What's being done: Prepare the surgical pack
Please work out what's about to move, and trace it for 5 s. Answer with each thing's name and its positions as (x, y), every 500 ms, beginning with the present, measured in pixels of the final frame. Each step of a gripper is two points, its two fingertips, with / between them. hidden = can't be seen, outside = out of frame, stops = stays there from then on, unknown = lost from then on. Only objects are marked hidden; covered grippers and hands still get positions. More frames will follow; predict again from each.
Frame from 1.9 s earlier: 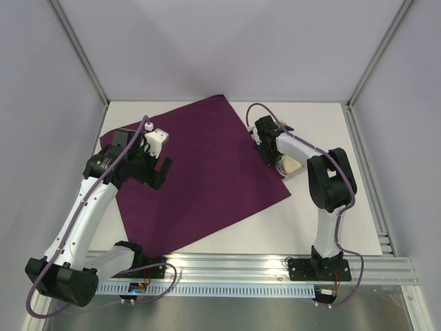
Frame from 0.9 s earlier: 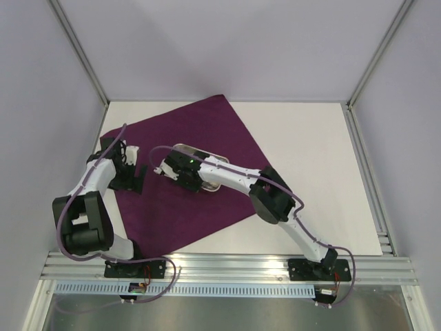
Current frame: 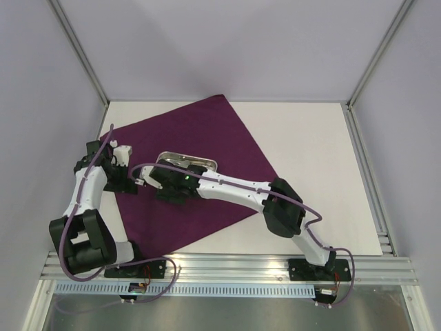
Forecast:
purple cloth: (192, 173) (192, 173) (192, 173) (192, 173) (211, 176) (217, 177) stops
metal tray with supplies: (183, 174) (183, 174) (183, 174) (183, 174) (208, 175) (217, 175) (218, 174) (216, 175) (212, 179) (210, 181) (209, 181)
robot's left gripper: (116, 190)/(137, 192) (116, 188)/(137, 191) (117, 188)/(138, 191) (117, 188)/(138, 190) (118, 186)/(139, 189) (118, 187)/(139, 190) (116, 187)/(138, 190) (117, 189)/(138, 191) (117, 189)/(138, 192) (115, 188)/(137, 191) (108, 194)/(131, 197)
robot's right gripper: (179, 195)/(184, 177) (198, 177)/(210, 162) (274, 186)/(294, 189) (271, 186)/(273, 187) (299, 174)/(299, 174) (294, 159)/(311, 166) (248, 172)/(255, 173) (243, 181)/(245, 182) (241, 187)/(242, 187) (234, 186)/(249, 186) (227, 270)/(226, 250)

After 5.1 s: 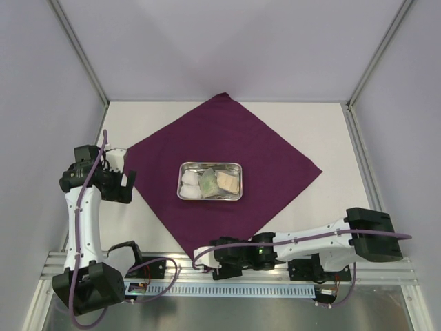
purple cloth: (218, 177) (218, 176) (218, 176) (218, 176) (218, 175) (217, 165) (216, 158) stops
metal tray with supplies: (209, 181) (209, 181) (209, 181) (209, 181) (209, 181) (210, 178) (211, 174) (212, 172) stops
robot's left gripper: (107, 195)/(131, 199) (105, 197)/(130, 201) (105, 197)/(130, 201) (105, 197)/(130, 201) (106, 198)/(130, 202) (118, 169)/(137, 175) (149, 144)/(165, 154) (168, 136)/(183, 145) (190, 129)/(203, 139) (189, 140)/(201, 149) (171, 134)/(181, 142)
robot's right gripper: (225, 269)/(223, 251) (212, 268)/(210, 256) (208, 266)/(207, 261) (205, 254)/(204, 252) (205, 237)/(205, 237) (208, 157)/(208, 157) (216, 143)/(216, 143) (222, 142)/(222, 142) (220, 145)/(221, 145) (226, 136)/(237, 137) (251, 156)/(251, 156)

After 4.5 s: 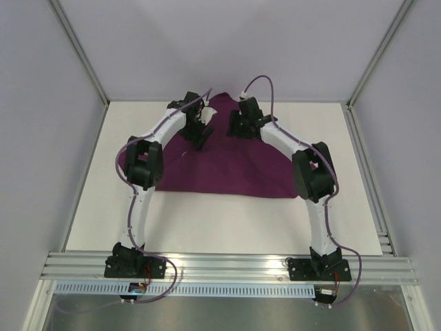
robot's left gripper: (188, 139)/(201, 148) (170, 138)/(179, 145) (165, 176)/(172, 181) (163, 173)/(171, 179) (153, 179)/(162, 184) (149, 180)/(158, 184) (144, 182)/(153, 185) (104, 154)/(121, 152) (115, 165)/(130, 161) (126, 163)/(126, 163) (145, 143)/(145, 143)
robot's right gripper: (228, 134)/(239, 136) (251, 161)/(251, 161) (251, 184)/(251, 184) (258, 179)/(258, 179) (272, 195)/(272, 195) (276, 191)/(276, 191) (281, 193)/(281, 193) (283, 187)/(283, 187) (285, 185)/(285, 185) (286, 184)/(286, 184) (269, 180)/(269, 180)

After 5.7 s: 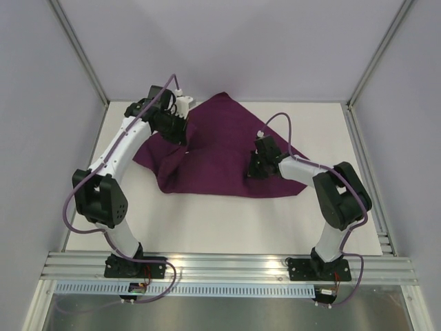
purple cloth: (222, 154) (217, 155) (217, 155) (217, 155) (218, 155) (224, 154) (233, 154) (236, 154) stops
robot's left gripper: (186, 143)/(186, 143) (127, 152)/(127, 152) (111, 163)/(130, 159) (118, 164)/(134, 159) (131, 159)/(131, 159) (153, 141)/(153, 141) (213, 145)/(213, 145) (231, 153)/(231, 153) (227, 158)/(241, 160) (208, 134)/(221, 141) (178, 170)/(193, 179)
robot's right gripper: (246, 176)/(246, 176) (246, 176)/(246, 176) (245, 176)/(245, 176) (249, 180)/(249, 180) (252, 179)/(252, 179) (251, 177)/(251, 177) (248, 176)/(248, 176) (246, 174)/(246, 174) (251, 168)/(256, 169) (247, 150)/(258, 152) (241, 159)/(253, 160)

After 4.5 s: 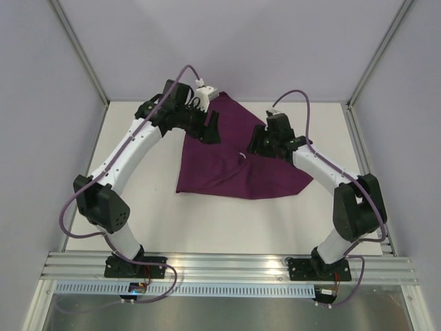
purple cloth: (236, 154) (236, 154) (236, 154) (236, 155) (233, 154) (221, 151) (217, 150) (215, 150) stops
robot's left gripper: (208, 134)/(220, 141) (178, 170)/(193, 179) (182, 169)/(196, 178) (183, 169)/(197, 179) (185, 172)/(199, 181) (187, 174)/(200, 183) (188, 174)/(200, 183) (185, 173)/(198, 180) (179, 166)/(193, 175) (175, 154)/(191, 162) (178, 163)/(182, 164)
robot's right gripper: (247, 150)/(258, 152) (241, 159)/(253, 160) (309, 168)/(321, 176) (300, 171)/(302, 173) (290, 166)/(290, 166) (232, 153)/(232, 153) (206, 157)/(206, 157) (201, 158)/(201, 158) (191, 154)/(200, 160) (204, 141)/(213, 147) (237, 157)/(250, 162)

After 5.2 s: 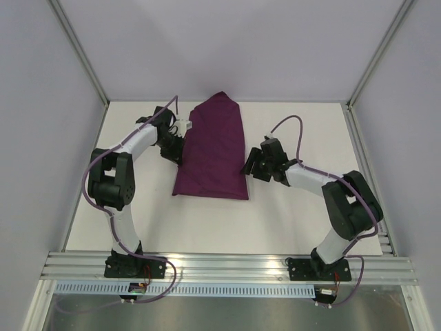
purple cloth: (213, 150) (213, 154) (212, 161) (212, 164) stops
robot's left gripper: (182, 164)/(182, 164) (182, 169)/(182, 169) (178, 187)/(180, 188) (179, 148)/(183, 150) (181, 162)/(183, 162) (182, 148)/(184, 149) (178, 143)/(182, 143) (174, 136)/(186, 136) (183, 139)/(186, 138) (187, 137)/(187, 137) (183, 131)/(183, 131)
robot's right gripper: (241, 171)/(252, 175) (239, 175)/(242, 176) (239, 187)/(247, 190) (237, 145)/(238, 145) (232, 162)/(232, 162) (228, 135)/(228, 135) (228, 133)/(229, 133) (234, 117)/(243, 123) (232, 126)/(237, 130) (232, 130)/(232, 130) (237, 120)/(237, 120)

